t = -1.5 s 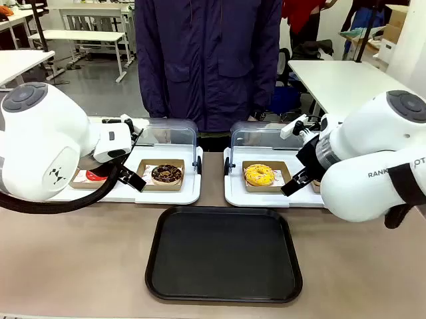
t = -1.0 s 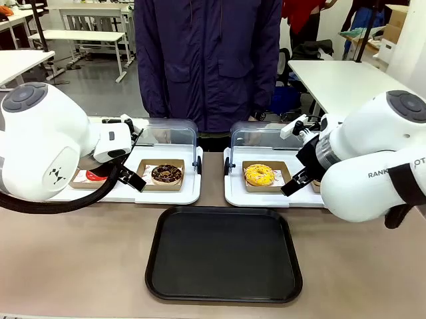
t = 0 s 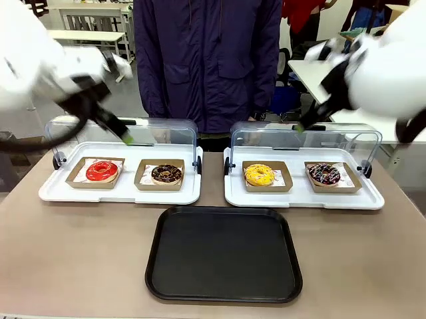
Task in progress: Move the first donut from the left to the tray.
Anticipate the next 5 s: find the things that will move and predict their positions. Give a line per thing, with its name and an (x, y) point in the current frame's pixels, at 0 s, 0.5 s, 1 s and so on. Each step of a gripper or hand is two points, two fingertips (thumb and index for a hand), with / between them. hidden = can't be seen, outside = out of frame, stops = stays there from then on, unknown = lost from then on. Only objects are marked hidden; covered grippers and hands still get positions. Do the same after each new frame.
robot's left gripper: (131, 146)/(112, 132) (63, 105)/(62, 93) (5, 120)/(15, 107) outside/(11, 112) stops
robot's right gripper: (318, 121)/(293, 133) (397, 89)/(379, 93) (425, 102)/(421, 107) (415, 103)/(412, 107) stops

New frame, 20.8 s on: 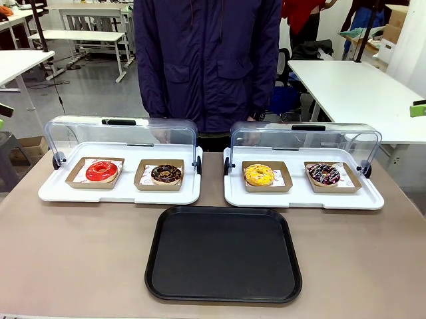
hand on the left: (168, 141)/(164, 145) (137, 121)/(130, 127) (103, 108)/(99, 121) (82, 102)/(80, 120) stops
hand on the right: (245, 142)/(249, 146) (247, 142)/(251, 146) (246, 142)/(250, 146) (242, 139)/(246, 144) (237, 137)/(241, 142) (240, 138)/(244, 143) (247, 142)/(251, 146) stops
robot's left gripper: outside/(11, 114) outside/(11, 114) outside/(11, 114) outside/(11, 114) outside/(11, 114) outside/(11, 114) (8, 128)/(20, 115) (38, 145)/(50, 130) (52, 173)/(63, 154) (53, 178)/(64, 158) (64, 186)/(75, 165)

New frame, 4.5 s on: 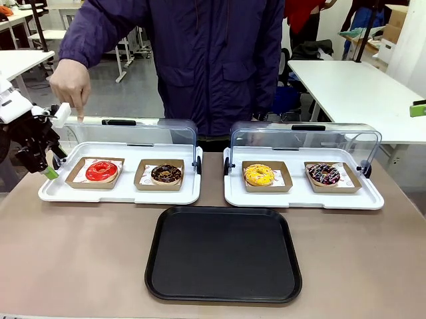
red donut in cardboard box: (97, 173) (97, 173) (97, 173) (97, 173) (97, 173) (97, 172) (97, 172) (97, 171) (99, 160) (119, 152) (153, 165)
hand on the left: (84, 104)/(81, 120) (84, 104)/(81, 120) (84, 104)/(81, 120) (84, 104)/(81, 120) (84, 104)/(81, 120) (84, 104)/(81, 120) (112, 111)/(108, 124) (158, 130)/(153, 136) (166, 141)/(162, 145) (170, 141)/(165, 145) (171, 142)/(166, 146)
robot's left gripper: (53, 178)/(64, 158) (64, 186)/(75, 165) (66, 191)/(76, 169) (68, 193)/(78, 171) (74, 187)/(77, 179) (75, 187)/(76, 184) (75, 187)/(75, 187) (75, 187)/(75, 186) (75, 173)/(75, 173) (93, 164)/(93, 163) (131, 182)/(131, 182)

